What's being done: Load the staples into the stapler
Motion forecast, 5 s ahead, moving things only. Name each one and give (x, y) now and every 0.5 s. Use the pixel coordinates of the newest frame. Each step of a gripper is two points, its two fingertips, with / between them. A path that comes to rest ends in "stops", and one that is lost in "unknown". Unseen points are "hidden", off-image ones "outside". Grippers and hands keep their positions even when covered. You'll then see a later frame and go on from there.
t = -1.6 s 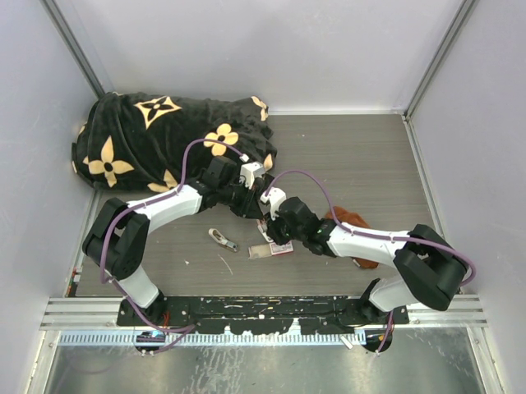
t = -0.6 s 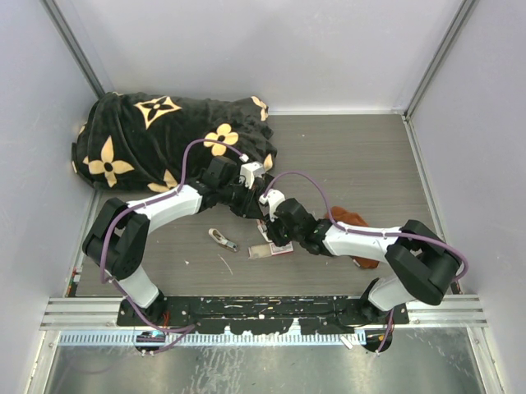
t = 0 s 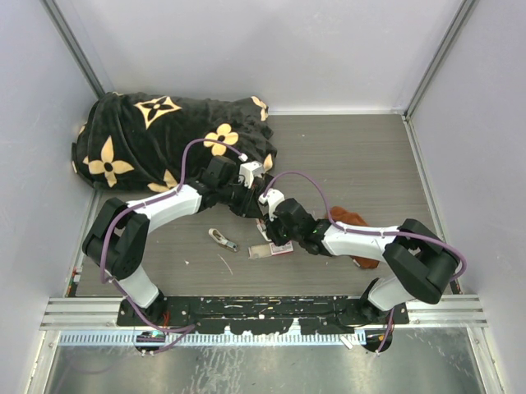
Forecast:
pink and white stapler: (262, 227) (262, 227) (261, 227) (261, 227) (261, 227) (261, 227) (261, 227) (260, 227) (259, 227) (253, 225) (249, 227)
robot's left gripper: (260, 214)/(261, 215) (258, 214)/(260, 215) (257, 214)/(259, 215) (257, 214)/(259, 215) (257, 214)/(259, 215) (257, 214)/(259, 215) (256, 215)/(258, 216) (256, 215)/(258, 216) (254, 214)/(256, 215) (246, 217)/(248, 218) (244, 220)/(247, 220)
robot's right gripper: (268, 234)/(271, 231) (267, 233)/(270, 231) (266, 234)/(272, 229) (263, 236)/(274, 228) (266, 227)/(272, 224) (267, 231)/(273, 228) (267, 231)/(272, 229) (266, 230)/(271, 227) (263, 229)/(275, 224) (259, 226)/(282, 216) (262, 227)/(285, 220)

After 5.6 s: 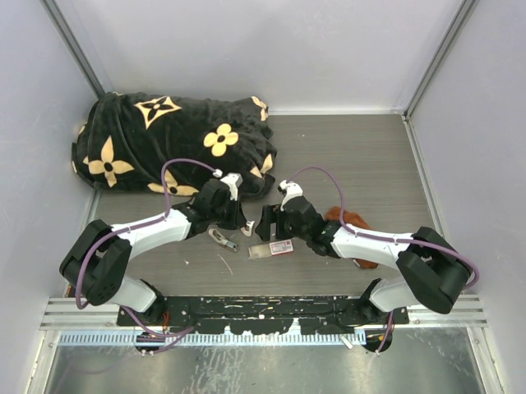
pink and white stapler: (247, 228) (246, 229) (246, 229) (248, 229) (253, 227) (255, 220) (257, 220) stops
robot's left gripper: (242, 222)/(245, 222) (243, 223)/(245, 224) (242, 222)/(245, 223) (242, 220)/(245, 221) (244, 215)/(246, 215) (246, 211)/(249, 212) (248, 209)/(253, 210) (242, 209)/(259, 212) (220, 193)/(240, 196) (229, 223)/(241, 227) (231, 230)/(241, 234)
robot's right gripper: (257, 230)/(278, 225) (255, 227)/(273, 224) (252, 224)/(269, 222) (254, 223)/(266, 222) (262, 230)/(272, 230) (263, 230)/(272, 229) (263, 230)/(274, 229) (264, 227)/(278, 225) (254, 229)/(266, 224) (283, 212)/(297, 211) (291, 213)/(305, 212)

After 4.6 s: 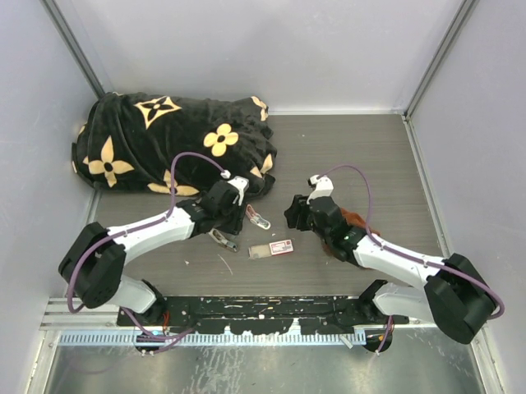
robot's left gripper: (231, 223)/(241, 227) (231, 231)/(240, 235) (232, 234)/(239, 237) (236, 235)/(239, 236) (254, 219)/(257, 220) (271, 208)/(273, 209) (277, 211)/(278, 212) stops
robot's right gripper: (286, 213)/(300, 211) (292, 212)/(306, 212) (292, 214)/(306, 213) (293, 213)/(307, 213) (290, 213)/(301, 211) (282, 221)/(284, 213) (283, 223)/(280, 215) (278, 221)/(277, 215) (277, 219)/(275, 213) stops

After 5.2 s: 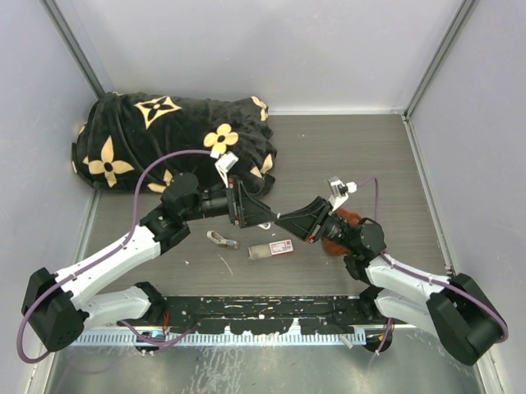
robot's left gripper: (270, 208)/(276, 214) (228, 195)/(241, 197) (221, 204)/(237, 207) (221, 206)/(237, 209) (222, 207)/(238, 210) (222, 207)/(238, 210) (222, 207)/(238, 210) (222, 207)/(238, 210) (222, 207)/(238, 210) (222, 207)/(238, 209) (231, 207)/(246, 206)
robot's right gripper: (276, 219)/(276, 217) (275, 235)/(277, 234) (281, 247)/(284, 246) (281, 248)/(285, 246) (280, 250)/(286, 246) (277, 245)/(287, 239) (278, 249)/(287, 243) (278, 247)/(285, 242) (279, 247)/(285, 243) (281, 244)/(285, 242) (284, 236)/(287, 234)

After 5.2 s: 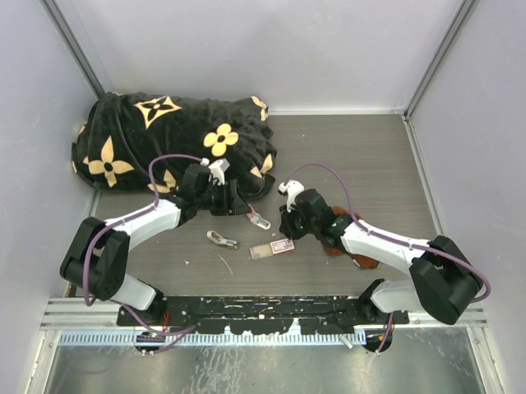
robot's left gripper: (236, 210)/(250, 209) (245, 206)/(254, 206) (249, 209)/(255, 209) stops
robot's right gripper: (281, 230)/(284, 228) (268, 223)/(271, 221) (265, 223)/(268, 221) (262, 220)/(265, 218) (264, 223)/(266, 220) stops

